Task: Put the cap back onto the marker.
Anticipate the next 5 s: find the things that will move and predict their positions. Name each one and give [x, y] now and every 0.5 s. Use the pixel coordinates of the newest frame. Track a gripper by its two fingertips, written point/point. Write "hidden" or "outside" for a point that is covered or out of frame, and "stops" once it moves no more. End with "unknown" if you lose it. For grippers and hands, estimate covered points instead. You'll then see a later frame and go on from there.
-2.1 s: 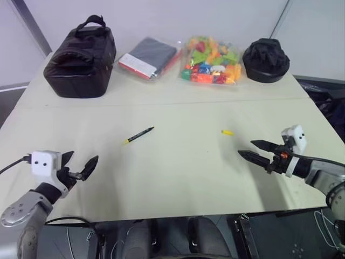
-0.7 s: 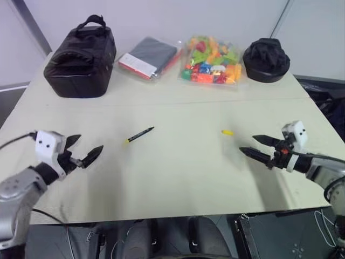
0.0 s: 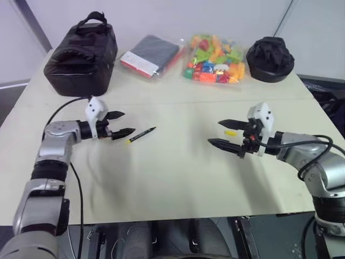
black marker with yellow ends: [140, 135] [140, 135] [140, 135] [140, 135] [140, 135] [139, 134] [141, 131] [151, 126] [155, 124] [153, 124] [158, 123]
left gripper: [125, 114]/[136, 129] [138, 119]/[148, 134] [143, 124]/[152, 139] [145, 124]/[153, 140] [147, 125]/[154, 138] [148, 128]/[150, 133] [150, 127]/[151, 130] [160, 123]/[161, 127] [165, 121]/[166, 126] [163, 122]/[164, 126] [167, 121]/[168, 125]
right gripper: [218, 122]/[208, 140] [221, 128]/[209, 144] [222, 126]/[210, 143] [222, 127]/[210, 143] [223, 128]/[210, 144] [224, 128]/[211, 143] [228, 127]/[215, 142] [233, 126]/[222, 141] [234, 126]/[226, 138] [230, 131]/[227, 136] [225, 129]/[223, 134]

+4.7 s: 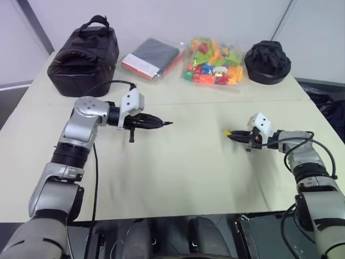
black marker with yellow ends: [153, 124] [161, 122] [170, 120] [177, 119] [178, 120] [177, 121] [178, 124] [178, 126] [177, 128] stops
yellow marker cap: [230, 133] [221, 130] [213, 127] [204, 125] [203, 124] [202, 123] [203, 127] [200, 130] [196, 132] [194, 134] [193, 132]
left gripper: [162, 122]/[163, 126] [170, 120]/[171, 124] [178, 118]/[179, 122] [185, 118]/[186, 122] [187, 119]/[187, 124] [186, 120]/[186, 125] [187, 123]/[186, 127] [187, 125]/[186, 129] [186, 128]/[185, 132] stops
right gripper: [230, 132]/[227, 136] [222, 128]/[219, 133] [213, 124]/[211, 130] [205, 122]/[203, 128] [204, 121]/[202, 127] [204, 120]/[202, 126] [203, 124]/[201, 130] [200, 127]/[198, 133] [196, 129]/[195, 135] [194, 130]/[193, 137] [193, 129]/[191, 135]

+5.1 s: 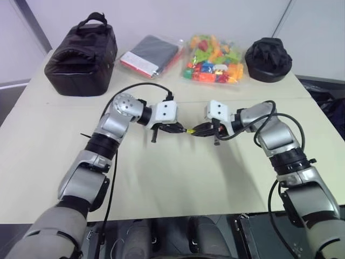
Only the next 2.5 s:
black marker with yellow ends: [174, 128] [176, 128] [176, 130] [151, 126] [129, 129] [123, 133]
yellow marker cap: [192, 131] [195, 131] [193, 133] [165, 120] [136, 117] [129, 121]
left gripper: [183, 127]/[183, 132] [186, 127]/[185, 132] [185, 130]/[185, 134] [158, 121]/[160, 124] [132, 121]/[136, 123] [116, 124]/[134, 126]
right gripper: [193, 128]/[191, 134] [195, 128]/[194, 134] [203, 124]/[201, 141] [234, 107]/[223, 125] [247, 98]/[228, 111] [244, 98]/[225, 111]

